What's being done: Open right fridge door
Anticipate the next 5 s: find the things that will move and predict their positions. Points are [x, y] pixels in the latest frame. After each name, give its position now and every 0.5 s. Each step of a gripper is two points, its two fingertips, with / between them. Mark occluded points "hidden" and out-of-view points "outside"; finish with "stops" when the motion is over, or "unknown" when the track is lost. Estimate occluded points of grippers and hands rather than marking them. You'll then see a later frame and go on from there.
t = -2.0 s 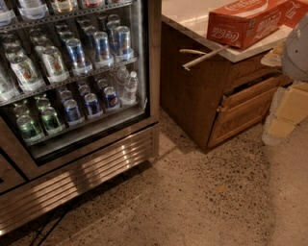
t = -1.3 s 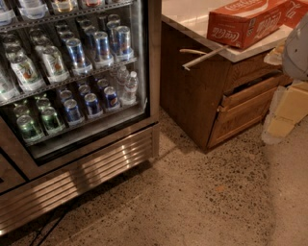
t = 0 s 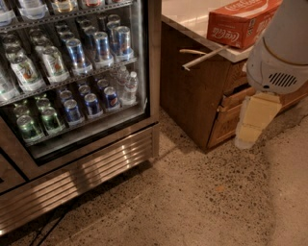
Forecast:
robot gripper: [245, 68]/[243, 146] [229, 71]/[231, 150] [219, 73]/[224, 152] [212, 72]/[219, 152] [203, 69]/[215, 153] [229, 80]/[239, 166] [260, 112]/[253, 187] [243, 111]/[231, 179] [227, 103]/[214, 170] [216, 93]/[205, 159] [205, 83]/[195, 148]

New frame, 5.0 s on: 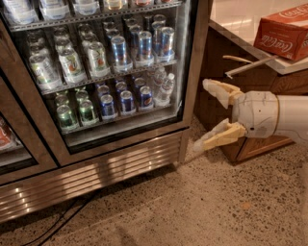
robot gripper: [205, 83]/[195, 148] [188, 66]/[181, 131] [160, 48]/[158, 114] [153, 42]/[152, 112] [146, 46]/[145, 114] [140, 56]/[137, 117] [125, 65]/[121, 121] [113, 68]/[111, 121] [101, 54]/[100, 105] [87, 37]/[87, 85] [77, 26]/[78, 73]

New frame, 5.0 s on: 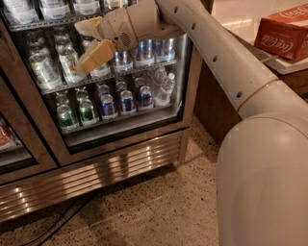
robot gripper: [77, 26]/[78, 73] [74, 24]/[76, 71] [82, 37]/[83, 81] [83, 55]/[83, 95] [83, 64]/[83, 101] [80, 70]/[80, 105] [78, 72]/[78, 107] [64, 57]/[67, 97] [49, 45]/[55, 88] [36, 31]/[45, 78] [27, 18]/[37, 69]

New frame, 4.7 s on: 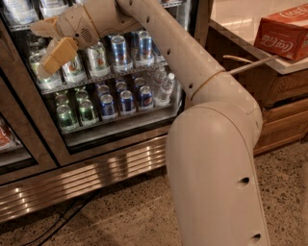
robot gripper: [32, 27]/[41, 74] [25, 14]/[35, 66] [21, 6]/[32, 61] [23, 4]/[35, 59] [27, 11]/[41, 63] [27, 19]/[44, 68] [24, 28]/[42, 74] [22, 34]/[41, 77] [11, 46]/[30, 84] [0, 57]/[15, 91] [0, 60]/[4, 95]

